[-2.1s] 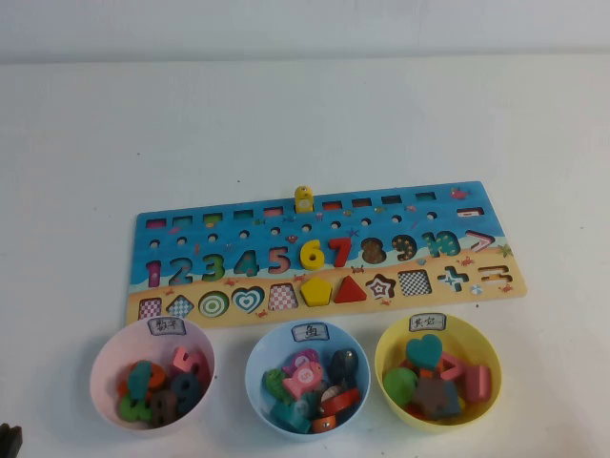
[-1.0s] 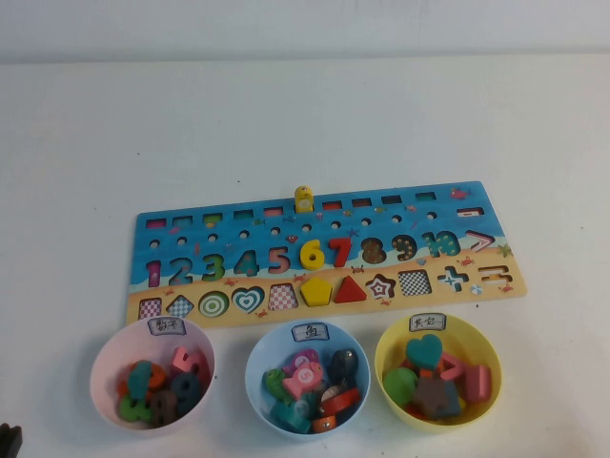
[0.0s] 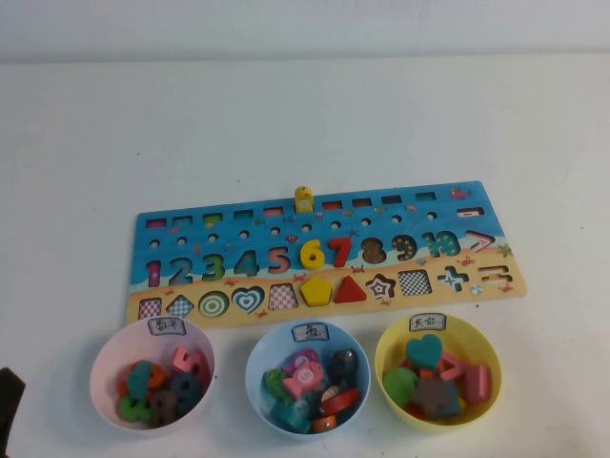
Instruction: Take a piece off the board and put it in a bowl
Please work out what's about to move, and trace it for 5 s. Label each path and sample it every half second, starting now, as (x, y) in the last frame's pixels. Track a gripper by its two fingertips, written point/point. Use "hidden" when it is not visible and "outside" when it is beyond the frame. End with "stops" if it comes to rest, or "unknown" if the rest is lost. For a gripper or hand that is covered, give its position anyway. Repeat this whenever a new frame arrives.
robot's left gripper: (9, 438)/(9, 438) (68, 335)/(68, 335) (155, 250)/(155, 250) (295, 288)/(295, 288) (306, 308)/(306, 308) (322, 322)/(323, 331) (329, 310)/(335, 344) (330, 311)/(335, 344) (332, 318)/(337, 351) (331, 321)/(336, 353) (331, 325)/(335, 349)

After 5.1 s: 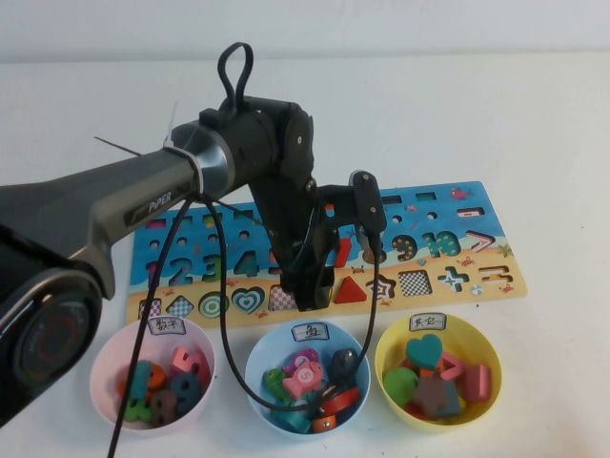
yellow pentagon piece: (315, 291) (356, 313) (397, 336) hidden hidden hidden (454, 364) stops
robot's left gripper: (330, 326)/(334, 347) (327, 301)/(330, 324) (390, 311)/(407, 333) (457, 399)/(477, 425) (468, 399)/(492, 433) (461, 370)/(469, 382) (363, 300)/(364, 301) (271, 368)/(271, 369) (252, 340)/(252, 341) outside outside

